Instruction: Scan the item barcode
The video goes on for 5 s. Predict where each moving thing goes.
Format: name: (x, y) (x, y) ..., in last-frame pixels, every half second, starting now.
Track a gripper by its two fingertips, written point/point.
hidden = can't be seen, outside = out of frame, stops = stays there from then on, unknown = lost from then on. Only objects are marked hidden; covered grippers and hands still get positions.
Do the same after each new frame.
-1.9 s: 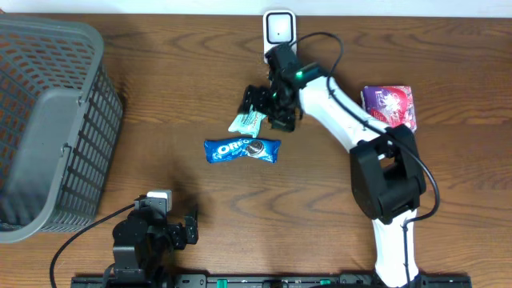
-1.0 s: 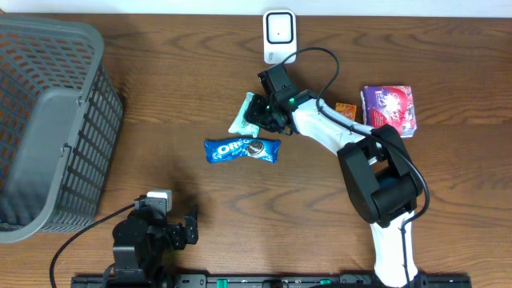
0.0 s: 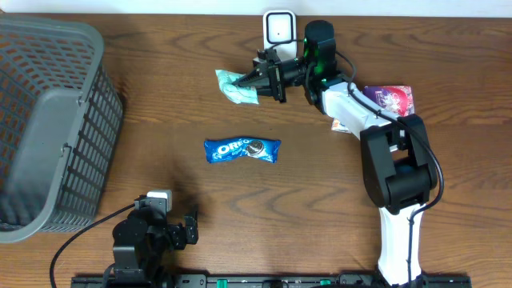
mint green packet: (236, 86) (207, 100) (202, 103) (213, 94) (220, 91) (230, 96) (258, 110) (301, 106) (306, 107) stops
robot's right gripper: (234, 88)/(234, 88) (207, 104)/(207, 104) (203, 107)/(203, 108) (220, 90)/(221, 90) (222, 91)/(222, 91) (214, 98)/(214, 99) (263, 109)/(263, 109) (303, 98)/(303, 98) (314, 107)/(320, 108) (300, 107)/(315, 110) (260, 112)/(285, 112)

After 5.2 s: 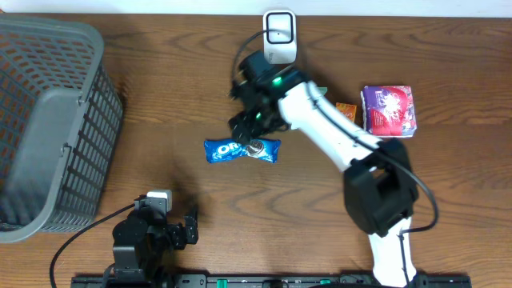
blue Oreo pack: (242, 150) (255, 139) (267, 128) (280, 117) stops
purple and red pouch: (389, 111) (389, 111) (389, 111) (389, 111) (389, 111) (389, 111) (386, 112) (368, 106) (329, 102) (288, 106) (266, 101)
small orange box: (344, 118) (344, 118) (344, 118) (344, 118) (344, 118) (344, 118) (344, 118) (336, 117) (330, 117) stops
robot's right gripper: (236, 140)/(260, 127) (223, 167)/(234, 137) (247, 121)/(266, 110) (269, 89)/(294, 89) (314, 59)/(355, 59) (396, 90)/(434, 99) (396, 115)/(410, 124) (375, 119)/(375, 119) (340, 112)/(340, 112) (301, 110)/(301, 110) (279, 118)/(279, 118)

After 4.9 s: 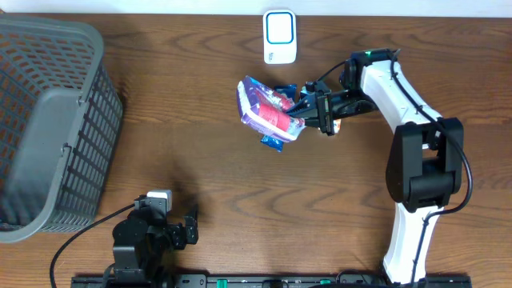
purple and red pouch: (269, 109) (256, 71) (277, 28) (315, 28) (376, 58) (442, 96) (509, 134) stops
small orange box: (330, 117) (330, 117) (330, 117) (330, 117) (330, 117) (330, 117) (330, 117) (330, 117) (330, 117) (328, 118) (316, 124)
robot's right gripper: (282, 119)/(282, 119) (271, 73)/(271, 73) (298, 22)/(298, 22) (312, 31)/(312, 31) (438, 79)/(438, 79) outside (504, 86)/outside (393, 96)/(418, 117) (344, 105)/(366, 114) (333, 122)/(337, 124) (318, 125)/(318, 125)

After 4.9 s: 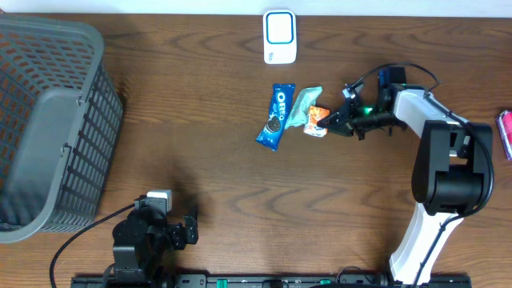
small orange box: (318, 121) (308, 139) (303, 119) (298, 99) (294, 79) (306, 4) hidden hidden hidden (478, 126) (478, 126)
robot's right gripper: (320, 125)/(320, 125) (311, 145)/(311, 145) (296, 168)/(296, 168) (288, 126)/(288, 126) (298, 83)/(298, 83) (309, 15)/(309, 15) (293, 22)/(293, 22) (383, 37)/(383, 37) (501, 92)/(504, 94) (468, 88)/(493, 108) (346, 97)/(371, 113)

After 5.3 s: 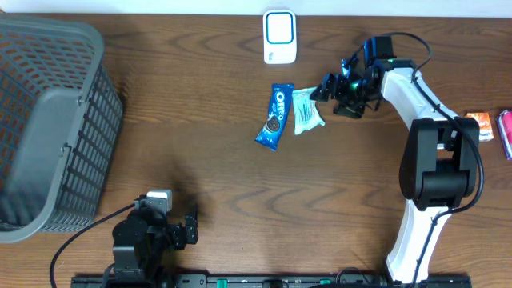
mint green packet: (306, 110) (308, 111) (335, 116) (336, 117) (322, 116) (315, 124) (298, 117) (298, 107) (306, 117) (318, 124) (320, 127)
robot's right gripper: (312, 97)/(333, 110) (306, 109)/(321, 117) (329, 120)/(329, 120) (347, 112)/(349, 112) (292, 120)/(319, 117) (312, 113)/(341, 120) (287, 129)/(288, 130) (290, 99)/(290, 99) (303, 125)/(303, 126) (315, 127)/(337, 143) (316, 117)/(336, 139)

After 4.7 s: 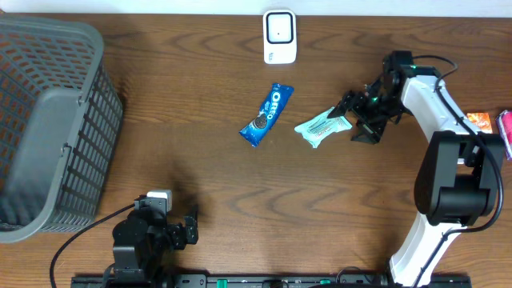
mint green packet: (322, 127) (318, 127) (310, 96) (276, 16) (280, 18) (425, 62) (469, 92) (478, 98) stops
blue Oreo pack: (267, 114) (267, 114) (267, 114) (267, 114) (267, 114) (267, 114) (267, 114) (267, 114) (267, 114) (261, 114) (253, 114)
robot's right gripper: (330, 117)/(351, 137) (312, 117)/(324, 131) (311, 91)/(312, 92) (279, 10)/(280, 10) (287, 14)/(288, 14) (439, 64)/(440, 64) (472, 74)/(501, 98) (358, 69)/(383, 83) (267, 99)/(286, 108) (271, 114)/(271, 114) (248, 91)/(248, 91)

